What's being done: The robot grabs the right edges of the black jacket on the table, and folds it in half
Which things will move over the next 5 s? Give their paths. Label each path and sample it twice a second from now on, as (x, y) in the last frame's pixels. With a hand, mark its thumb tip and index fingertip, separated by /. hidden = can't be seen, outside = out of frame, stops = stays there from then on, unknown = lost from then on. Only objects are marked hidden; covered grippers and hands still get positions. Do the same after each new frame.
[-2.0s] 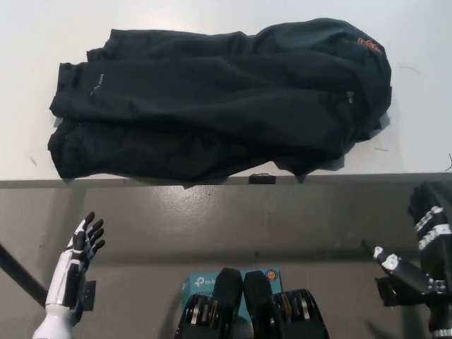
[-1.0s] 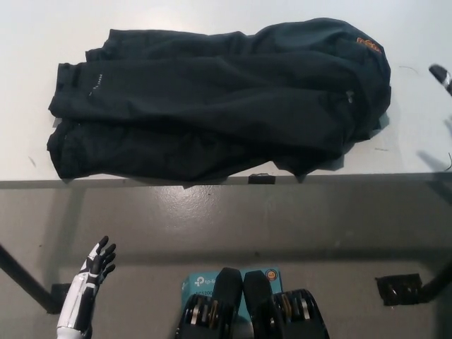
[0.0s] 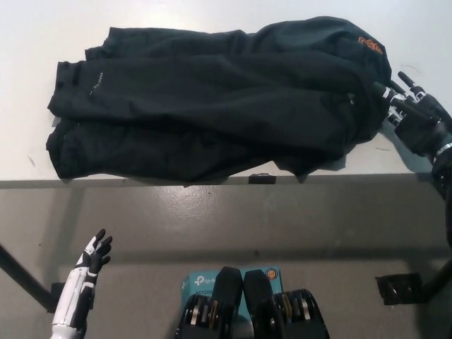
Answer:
black jacket: (220, 102) (220, 102) (220, 102) (219, 102) (204, 102) (188, 102) (196, 102) (230, 102) (269, 98) (257, 83) (234, 79)
left robot hand: (97, 254)/(104, 230) (96, 251)/(103, 227) (95, 247)/(103, 223) (96, 245)/(103, 221) (96, 240)/(103, 216) (96, 236)/(103, 211) (94, 231)/(101, 206) (95, 222)/(103, 197) (96, 219)/(103, 195) (97, 216)/(104, 192) (100, 216)/(107, 192)
right robot hand: (375, 85)/(376, 94) (377, 88)/(377, 97) (378, 89)/(378, 99) (367, 95)/(365, 105) (330, 91)/(339, 102) (321, 82)/(327, 93) (333, 64)/(343, 71) (388, 55)/(396, 60) (446, 41)/(451, 47) outside outside

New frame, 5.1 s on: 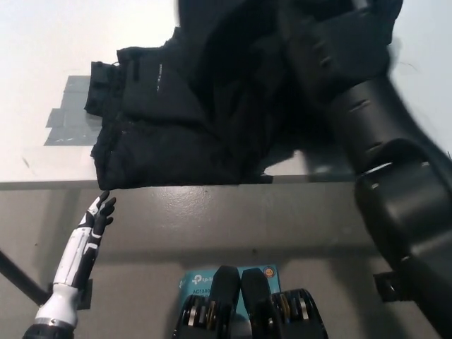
black jacket: (230, 79) (227, 88) (217, 92) (213, 99) (211, 103) stops
left robot hand: (101, 215)/(107, 191) (118, 215)/(119, 191) (139, 221)/(128, 192) (147, 225)/(132, 195) (152, 227)/(137, 196) (156, 233)/(142, 200) (158, 234)/(148, 205) (155, 246)/(145, 219) (147, 241)/(144, 219) (136, 227)/(136, 211) (124, 227)/(124, 215)
right robot hand: outside (116, 23)/(106, 6) (79, 70)/(67, 42) (77, 134)/(59, 95) (101, 169)/(74, 110) (90, 144)/(61, 85) (8, 54)/(0, 0) (107, 21)/(131, 0) (326, 96)/(344, 43) (415, 186)/(430, 120) (388, 242)/(400, 200)

